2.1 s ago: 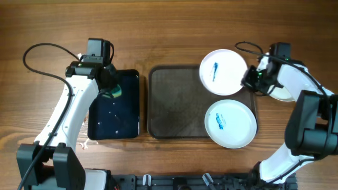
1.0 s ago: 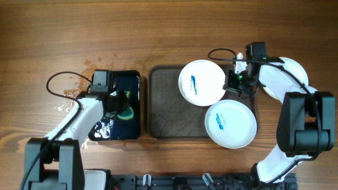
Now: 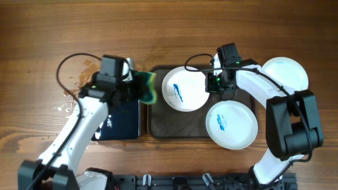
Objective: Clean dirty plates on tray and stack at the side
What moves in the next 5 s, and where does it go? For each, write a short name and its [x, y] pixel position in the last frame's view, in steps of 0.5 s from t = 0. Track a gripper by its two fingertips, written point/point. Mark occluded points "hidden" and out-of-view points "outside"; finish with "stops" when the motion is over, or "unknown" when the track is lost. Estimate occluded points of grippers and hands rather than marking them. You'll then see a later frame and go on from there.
white plate with blue stain: [185, 89] [185, 90] [184, 92] [181, 94] [179, 97] [180, 98] [180, 93] [180, 90] [179, 91] [177, 91] [181, 97]
green and yellow sponge: [148, 88] [165, 88] [182, 89] [175, 92] [172, 99] [187, 105] [172, 92] [176, 85] [173, 84] [167, 83] [176, 100]
robot's left gripper: [147, 88]/[147, 88] [172, 90]/[172, 90] [182, 89]/[182, 89] [176, 97]/[176, 97] [161, 98]/[161, 98] [192, 106]/[192, 106] [167, 90]/[167, 90] [172, 87]/[172, 87] [191, 87]/[191, 87] [163, 84]/[163, 84] [178, 102]/[179, 102]
robot's right gripper: [208, 89]/[208, 89] [209, 92]/[210, 92] [205, 93]/[205, 94] [202, 96]/[203, 96] [200, 96]/[200, 96] [202, 96]/[202, 96] stops

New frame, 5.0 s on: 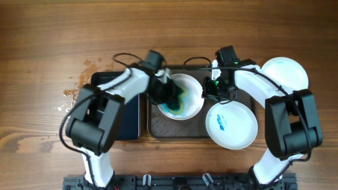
white plate with blue stain: [181, 97] [181, 94] [179, 92] [181, 90] [181, 93] [179, 98] [179, 101] [179, 98] [179, 92] [180, 89] [181, 90]
green and yellow sponge: [176, 100] [189, 103] [166, 88] [180, 88] [190, 94] [172, 95] [180, 104] [180, 101] [170, 87] [176, 81] [179, 81]
robot's left gripper: [178, 102]/[179, 102] [188, 103]/[188, 103] [163, 89]/[163, 89] [179, 87]/[179, 87] [190, 94]/[190, 94] [165, 87]/[165, 87] [179, 107]/[179, 107] [181, 104]/[181, 104] [163, 88]/[163, 88] [172, 76]/[172, 76] [186, 81]/[186, 81]

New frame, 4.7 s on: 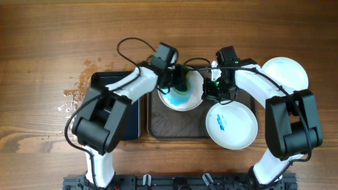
white plate with blue stain: [182, 89] [181, 91] [179, 94] [178, 95] [178, 94] [171, 92] [163, 83] [142, 76] [120, 82] [113, 75] [112, 100]
green and yellow sponge: [182, 80] [177, 82] [164, 83] [148, 85] [127, 86] [105, 88] [83, 92] [74, 93] [68, 95] stops
robot's left gripper: [184, 80]/[184, 80] [174, 83]/[174, 83] [166, 86]/[166, 86] [136, 86]/[136, 86] [124, 85]/[124, 85] [100, 86]/[100, 86] [75, 91]/[75, 91] [73, 89]/[73, 89] [63, 92]/[63, 92] stops
robot's right gripper: [203, 99]/[203, 99] [203, 99]/[203, 99] [203, 99]/[203, 99] [198, 92]/[204, 92] [197, 89]/[202, 90] [193, 93]/[193, 93] [190, 81]/[190, 81] [166, 60]/[166, 60] [141, 72]/[142, 72] [117, 62]/[117, 62] [124, 81]/[124, 80]

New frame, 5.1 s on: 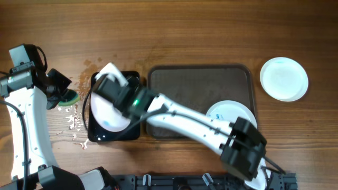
white plate with blue stain: [112, 107] [158, 68] [196, 64] [212, 90] [215, 75] [231, 54] [269, 71] [284, 78] stops
pale blue-white plate with blue stain: [231, 125] [231, 125] [231, 125] [231, 125] [231, 125] [231, 125] [231, 125] [231, 125] [231, 125] [231, 125] [228, 116]
green and yellow sponge: [68, 94] [68, 93] [73, 91] [81, 88] [86, 86] [96, 85] [104, 83] [107, 82] [107, 81] stops
robot's left gripper: [63, 92]/[63, 92] [63, 91]/[63, 91] [69, 89]/[69, 89] [79, 84]/[79, 83] [79, 84]/[79, 84] [96, 79]/[96, 79] [103, 78]/[103, 78] [104, 78]/[104, 78] [104, 77]/[104, 77] stops
robot's right gripper: [124, 86]/[124, 85] [173, 51]/[173, 51] [209, 51]/[209, 51] [245, 75]/[246, 74] [192, 65]/[192, 65] [275, 60]/[275, 60] [303, 99]/[303, 99] [281, 68]/[288, 78] [230, 110]/[251, 128] [241, 110]/[257, 124] [241, 129]/[248, 137]

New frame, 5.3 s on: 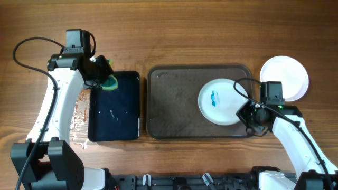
pale blue-white plate with blue stain: [223, 102] [200, 98] [199, 97] [197, 99] [197, 98] [193, 100] [196, 102] [194, 100] [195, 97] [182, 85] [145, 81]
green and yellow sponge: [109, 79] [169, 90] [196, 96] [189, 99] [195, 96] [185, 95] [201, 108] [180, 90] [149, 87] [103, 83] [87, 84]
robot's left gripper: [106, 75]/[106, 75] [164, 88]/[164, 88] [196, 96]/[196, 96] [179, 95]/[179, 95] [205, 107]/[205, 107] [176, 94]/[176, 94] [207, 103]/[207, 103] [176, 92]/[177, 92] [164, 78]/[164, 78] [99, 79]/[99, 79] [78, 82]/[79, 82]
robot's right gripper: [241, 116]/[241, 117] [220, 105]/[221, 106] [219, 106]/[220, 106] [216, 107]/[216, 108] [217, 108]/[217, 108] [214, 110]/[214, 110] [217, 110]/[217, 110] [215, 110]/[215, 110] [217, 111]/[217, 111] [204, 84]/[205, 84] [166, 73]/[166, 73]

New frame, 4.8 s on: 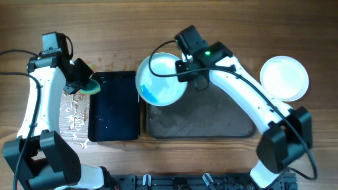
pale blue-white plate with blue stain: [162, 79] [120, 83] [118, 77] [120, 81] [154, 60] [196, 57] [234, 60] [247, 68] [265, 77] [277, 78] [282, 77]
green and yellow sponge: [90, 83] [81, 87] [76, 89] [76, 90] [81, 89] [92, 86] [103, 81] stops
robot's left gripper: [87, 81]/[88, 80] [79, 83]/[79, 83] [75, 86]/[75, 86] [76, 87]/[76, 87] [76, 87]/[76, 87] [100, 78]/[100, 78] stops
robot's right gripper: [186, 73]/[186, 73] [142, 70]/[142, 70] [131, 59]/[131, 59] [125, 69]/[125, 69] [169, 62]/[169, 62] [249, 67]/[249, 67] [251, 74]/[252, 75] [262, 76]/[262, 76] [276, 97]/[276, 97] [278, 95]/[279, 111] [276, 79]/[282, 97]

